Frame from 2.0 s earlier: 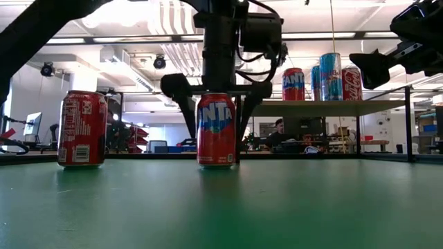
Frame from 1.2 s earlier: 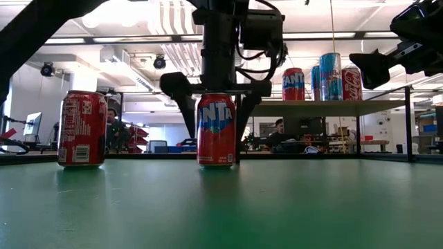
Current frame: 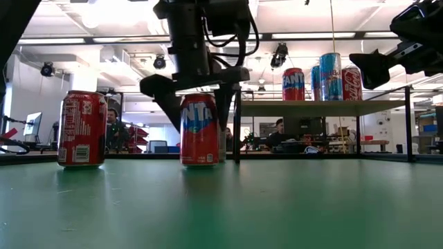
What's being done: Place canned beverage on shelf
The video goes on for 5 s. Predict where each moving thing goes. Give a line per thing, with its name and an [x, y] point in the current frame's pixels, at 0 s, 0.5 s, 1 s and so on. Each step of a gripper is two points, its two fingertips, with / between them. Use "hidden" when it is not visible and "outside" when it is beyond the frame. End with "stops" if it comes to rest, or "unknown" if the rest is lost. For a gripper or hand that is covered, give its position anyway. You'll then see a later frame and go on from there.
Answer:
red Fanta can: [199, 131] [201, 131] [199, 131] [202, 131] [206, 131] [209, 131] [212, 131] [219, 125] [231, 115] [253, 97] [273, 81]
robot's left gripper: [185, 135]/[224, 132] [190, 141]/[228, 136] [185, 136]/[222, 127] [197, 132]/[233, 124] [196, 132]/[231, 122] [198, 129]/[231, 116] [205, 129]/[237, 118] [213, 126]/[236, 117] [227, 105]/[252, 93] [245, 87]/[271, 74] [265, 82]/[292, 73]

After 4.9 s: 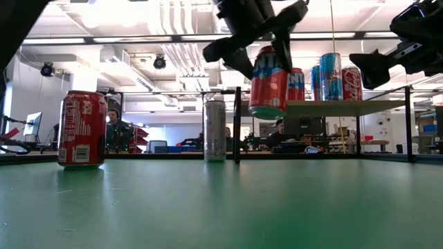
red Fanta can: [270, 83] [285, 74] [296, 66] [299, 68] [301, 71] [299, 75] [297, 77] [298, 77] [295, 78] [291, 79] [290, 80]
robot's left gripper: [263, 82]/[290, 72] [279, 65]/[303, 56] [289, 63]/[311, 53] [291, 62]/[310, 52] [296, 72]/[314, 63] [294, 73]/[311, 65] [294, 73]/[311, 65] [293, 71]/[316, 57] [283, 79]/[307, 67] [265, 75]/[286, 61] [231, 67]/[252, 53]

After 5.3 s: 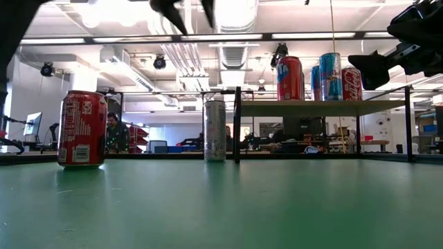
robot's left gripper: [187, 37]/[211, 30] [142, 20]/[168, 10] [122, 56]/[149, 52] [113, 85]/[139, 81] [114, 91]/[138, 83] [153, 90]/[169, 71] [144, 82]/[152, 58] [134, 80]/[140, 55] [135, 85]/[140, 59] [136, 91]/[142, 66] [132, 95]/[142, 72]

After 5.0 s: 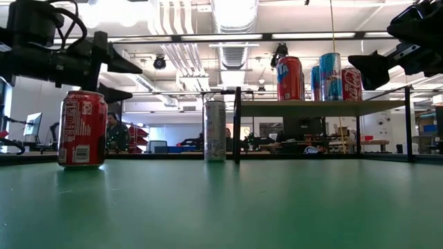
slim silver Celsius can: [215, 131] [215, 131] [215, 131] [215, 131] [215, 131] [214, 131] [211, 128] [208, 124] [214, 111] [222, 111] [227, 117]
robot's left gripper: [132, 95]/[142, 72] [132, 100]/[143, 78] [139, 102]/[155, 79] [165, 94]/[190, 81] [198, 99]/[227, 91] [203, 113]/[231, 110] [208, 116]/[228, 113] [203, 114]/[221, 112] [207, 86]/[229, 81] [203, 88]/[228, 84] [214, 96]/[239, 93]

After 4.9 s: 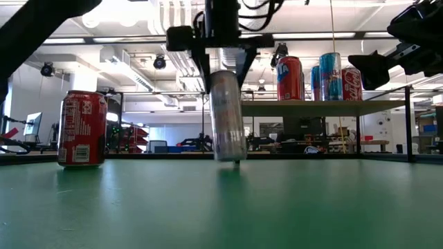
slim silver Celsius can: [228, 116] [225, 119] [222, 122] [221, 123] [221, 124] [224, 123] [226, 123] [223, 124] stops
robot's left gripper: [211, 93]/[237, 91] [209, 96]/[234, 94] [202, 99]/[236, 97] [203, 92]/[244, 92] [208, 96]/[232, 98] [209, 96]/[233, 95] [209, 96]/[233, 95] [207, 97]/[230, 97] [202, 97]/[235, 98] [201, 91]/[243, 92] [194, 98]/[236, 97]

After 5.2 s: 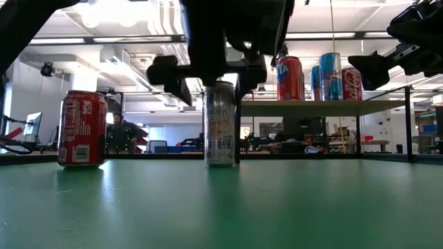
slim silver Celsius can: [220, 124] [218, 124] [221, 116] [236, 78] [245, 55] [258, 55] [261, 62] [258, 69] [255, 74] [255, 78] [258, 80]
robot's left gripper: [193, 105]/[235, 104] [199, 110]/[235, 107] [213, 105]/[236, 105] [229, 60]/[253, 57] [236, 43]/[259, 39] [252, 42]/[273, 38] [254, 51]/[272, 48] [252, 60]/[268, 57] [248, 66]/[263, 63] [248, 71]/[263, 67] [252, 77]/[267, 73]

